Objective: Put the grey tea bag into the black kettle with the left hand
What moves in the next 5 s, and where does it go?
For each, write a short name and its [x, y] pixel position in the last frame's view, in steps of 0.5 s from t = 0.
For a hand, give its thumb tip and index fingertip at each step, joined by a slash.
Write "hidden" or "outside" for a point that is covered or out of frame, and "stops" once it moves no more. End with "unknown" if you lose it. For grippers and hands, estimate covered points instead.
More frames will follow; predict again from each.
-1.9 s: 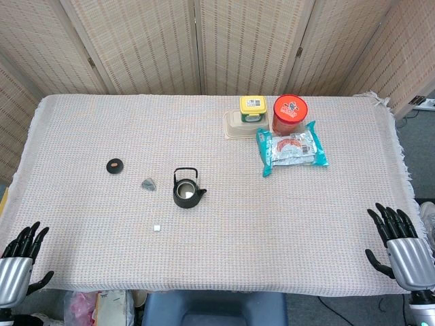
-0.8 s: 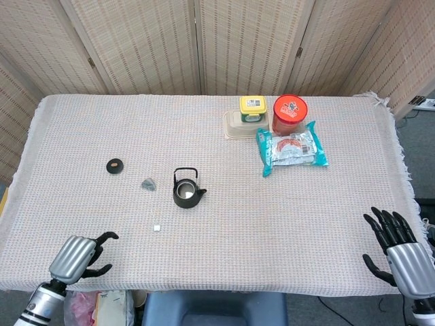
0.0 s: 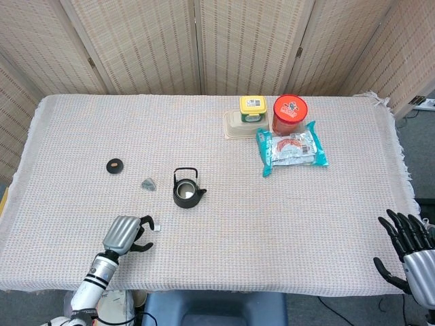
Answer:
left robot hand: [152, 244]/[152, 229] [156, 235]/[157, 224] [157, 233]/[159, 222] [157, 233]/[159, 222] [156, 232]/[158, 222] [156, 232]/[158, 223] [157, 231]/[157, 224] [157, 230]/[155, 225] [154, 228]/[154, 225] [152, 225]/[152, 221] [152, 214]/[153, 210]

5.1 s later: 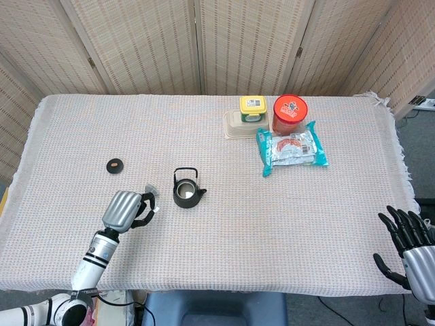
grey tea bag: [151, 191] [186, 208] [179, 195] [186, 187] stops
left robot hand: [152, 212]/[153, 208] [164, 189]/[164, 185] [177, 181]/[177, 177] [182, 176]/[183, 171] [183, 178]/[184, 174] [191, 176]/[194, 163] [197, 189]/[209, 147] [181, 206]/[196, 167] [159, 230]/[171, 198] [165, 224]/[177, 196] [180, 219]/[191, 194]
right robot hand: [375, 255]/[379, 214] [383, 255]/[390, 214] [387, 251]/[395, 210] [389, 247]/[399, 206] [389, 245]/[397, 204] [390, 243]/[399, 202] [386, 244]/[394, 204] [381, 249]/[386, 208] [376, 254]/[379, 214] [374, 253]/[377, 212] [376, 250]/[379, 209]

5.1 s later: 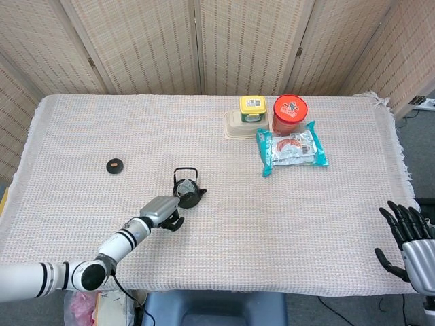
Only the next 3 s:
left robot hand: [183, 218]/[194, 194] [184, 213]/[194, 190] [180, 210]/[190, 187] [177, 211]/[188, 189] [176, 212]/[187, 188] [174, 206]/[187, 177] [69, 235]/[62, 190]
right robot hand: [377, 249]/[380, 209] [377, 247]/[381, 207] [377, 245]/[381, 205] [375, 245]/[379, 205] [375, 247]/[378, 207] [375, 251]/[379, 211] [370, 251]/[370, 211]

